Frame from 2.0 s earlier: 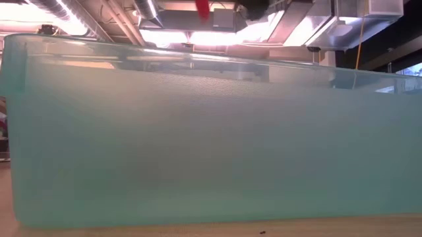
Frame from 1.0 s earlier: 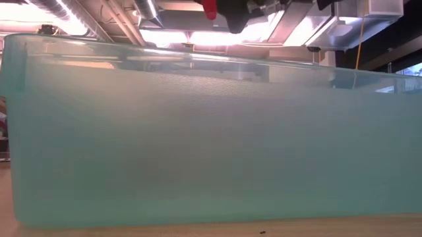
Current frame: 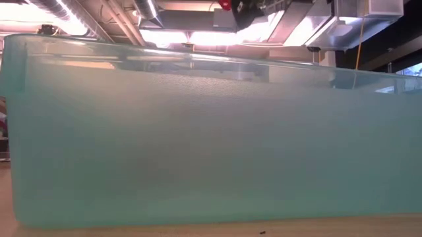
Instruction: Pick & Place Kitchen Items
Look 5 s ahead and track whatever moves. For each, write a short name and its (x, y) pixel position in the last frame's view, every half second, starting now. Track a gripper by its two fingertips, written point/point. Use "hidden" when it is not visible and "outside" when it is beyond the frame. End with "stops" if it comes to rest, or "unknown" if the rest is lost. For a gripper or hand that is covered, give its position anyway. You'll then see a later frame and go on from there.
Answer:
red plastic utensil: (225, 2) hidden hidden hidden hidden hidden (113, 18) hidden hidden hidden hidden
left gripper: outside outside outside outside outside outside (119, 24)/(111, 11) (77, 45)/(87, 37) (78, 76)/(93, 71) (89, 109)/(105, 105) (79, 109)/(109, 109)

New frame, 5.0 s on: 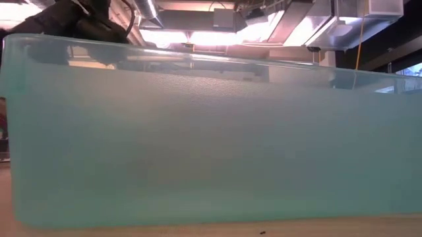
left gripper: (79, 109)/(109, 109) (69, 53)/(99, 53) outside outside outside outside outside outside outside outside outside
right gripper: outside outside outside outside outside outside (240, 32)/(245, 21) (213, 46)/(227, 58) (173, 95)/(195, 109) (151, 124)/(179, 134) (145, 137)/(174, 146)

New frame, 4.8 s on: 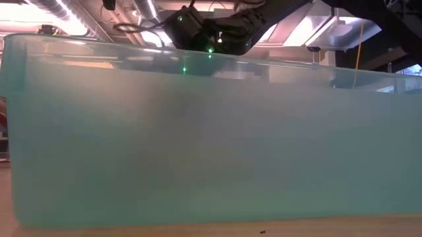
left gripper: outside outside outside outside outside outside outside outside outside (109, 82)/(135, 79) (115, 94)/(143, 91)
right gripper: (145, 132)/(175, 142) (144, 145)/(173, 154) (142, 159)/(172, 166) (142, 171)/(169, 175) (144, 176)/(164, 179) (147, 176)/(160, 179) (157, 170)/(167, 172) (172, 159)/(182, 161) (185, 131)/(194, 132) (197, 90)/(204, 91) (220, 78)/(228, 80)

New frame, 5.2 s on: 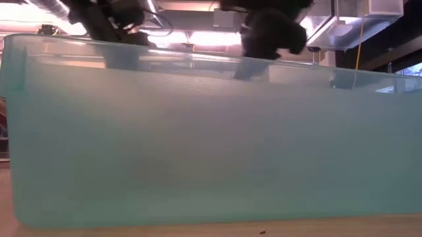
left gripper: (119, 102)/(148, 99) (132, 115)/(165, 112) (135, 118)/(168, 115) (140, 138)/(173, 135) (144, 157)/(177, 154) (148, 169)/(178, 166) (154, 171)/(170, 169) (156, 167)/(168, 165) (158, 161)/(168, 160) (155, 165)/(164, 164) (152, 168)/(162, 167)
right gripper: (232, 80)/(241, 83) (265, 26)/(269, 30) (268, 30)/(272, 37) (268, 30)/(272, 37) (268, 30)/(272, 37) (265, 31)/(269, 38) (263, 39)/(267, 45) (250, 64)/(257, 69) (234, 92)/(244, 97) (225, 94)/(235, 99) (219, 97)/(229, 102)

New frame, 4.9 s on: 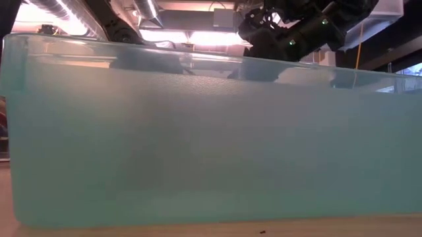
left gripper: (152, 168)/(162, 167) (154, 168)/(164, 167) (158, 157)/(167, 156) (158, 152)/(168, 151) (158, 151)/(168, 150) (158, 152)/(168, 151) (158, 155)/(168, 153) (158, 155)/(168, 153) (158, 155)/(168, 153) (158, 165)/(168, 164) (158, 168)/(168, 167)
right gripper: (218, 95)/(228, 100) (223, 104)/(233, 108) (227, 129)/(237, 134) (214, 130)/(224, 134) (209, 135)/(219, 140) (212, 160)/(222, 163) (204, 168)/(214, 171) (202, 168)/(214, 171) (199, 168)/(214, 171) (198, 168)/(214, 171) (200, 160)/(217, 163)

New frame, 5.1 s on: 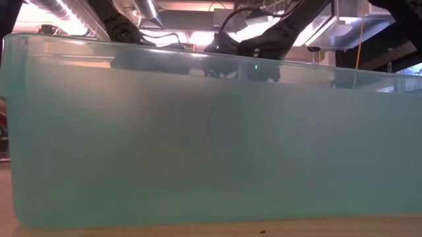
green plastic utensil: hidden hidden hidden hidden hidden (121, 13) (84, 2) (86, 5) (88, 4) (92, 5) (92, 5)
left gripper: (158, 168)/(168, 167) (159, 167)/(168, 166) (160, 160)/(170, 158) (162, 125)/(172, 124) (160, 72)/(170, 71) (135, 3)/(145, 3) outside outside outside outside outside
right gripper: (201, 158)/(218, 161) (200, 142)/(217, 146) (201, 128)/(218, 132) (214, 105)/(231, 110) (213, 66)/(229, 69) (206, 2)/(218, 2) outside outside outside outside outside

